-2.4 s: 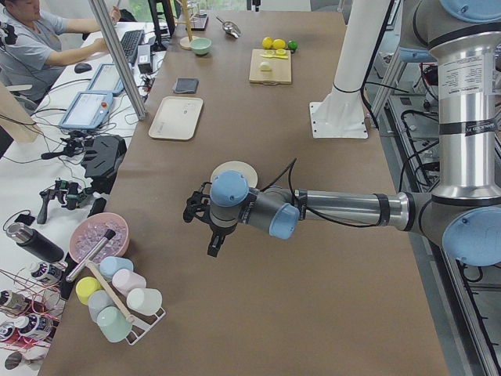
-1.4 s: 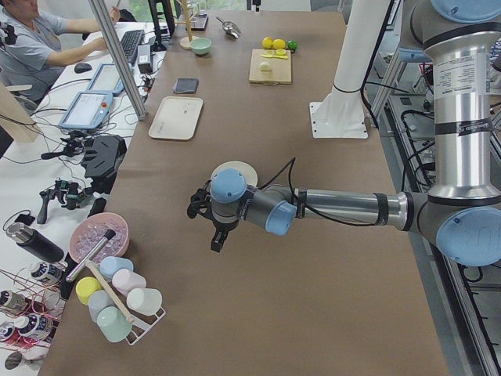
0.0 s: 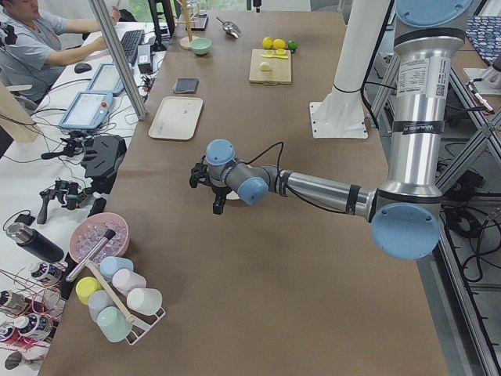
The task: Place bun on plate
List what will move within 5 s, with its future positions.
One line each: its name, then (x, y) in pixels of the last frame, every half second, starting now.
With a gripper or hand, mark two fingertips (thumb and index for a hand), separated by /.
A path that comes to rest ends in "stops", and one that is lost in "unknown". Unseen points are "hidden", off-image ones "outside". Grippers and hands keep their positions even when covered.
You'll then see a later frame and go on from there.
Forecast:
round cream plate: (234, 180) (234, 180) (234, 180) (234, 179) (234, 176) (233, 172) (240, 140) (248, 122) (254, 113) stops
left gripper: (217, 215)/(218, 210) (218, 211)/(220, 206) (220, 207)/(221, 202) (221, 203)/(223, 198) (222, 198)/(224, 194) (224, 193)/(225, 190) (234, 160)/(235, 157) (244, 140)/(245, 137) (252, 127)/(253, 125) stops
right gripper: (258, 13)/(258, 11) (257, 13)/(257, 11) (257, 13)/(257, 11) (256, 13)/(256, 11) (255, 14)/(255, 13) (253, 16)/(253, 14) (250, 25)/(250, 23) (252, 39)/(252, 37) (256, 57)/(256, 54) (260, 63)/(260, 60) (264, 69)/(264, 65)
human hand on the left: (106, 40)/(112, 43) (106, 40)/(112, 43) (106, 40)/(112, 43) (105, 39)/(112, 42) (103, 35)/(110, 37) (102, 31)/(108, 32) (102, 33)/(109, 35) stops

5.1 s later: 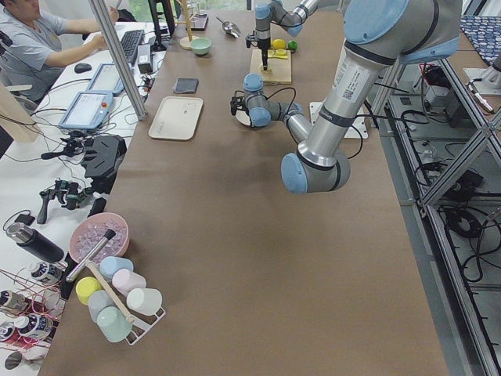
small pale bun: (265, 67) (264, 66) (261, 72) (255, 89) (254, 99) (255, 106) (256, 112) stops
left gripper: (252, 128)/(253, 125) (252, 128)/(253, 125) (248, 137)/(249, 134) (239, 159)/(240, 156) (236, 168)/(237, 165) (235, 171)/(236, 168) (234, 175)/(234, 172) (231, 186)/(232, 183) (230, 200)/(231, 196) (235, 223)/(236, 220) (240, 246)/(241, 243)
right gripper: (265, 70)/(265, 67) (264, 70)/(264, 66) (261, 75)/(261, 71) (255, 92)/(255, 88) (254, 102)/(254, 97) (256, 108)/(256, 104) (256, 110)/(256, 106) (250, 93)/(250, 89) (246, 73)/(246, 70) (246, 46)/(246, 43) (247, 20)/(247, 17)
human hand on the right: (113, 10)/(117, 11) (113, 10)/(117, 11) (113, 10)/(117, 11) (113, 10)/(117, 11) (109, 14)/(113, 15) (103, 21)/(107, 22) (100, 26)/(105, 26) (113, 24)/(118, 21) (123, 22)/(127, 18) (121, 20)/(126, 18) (120, 17)/(125, 18)

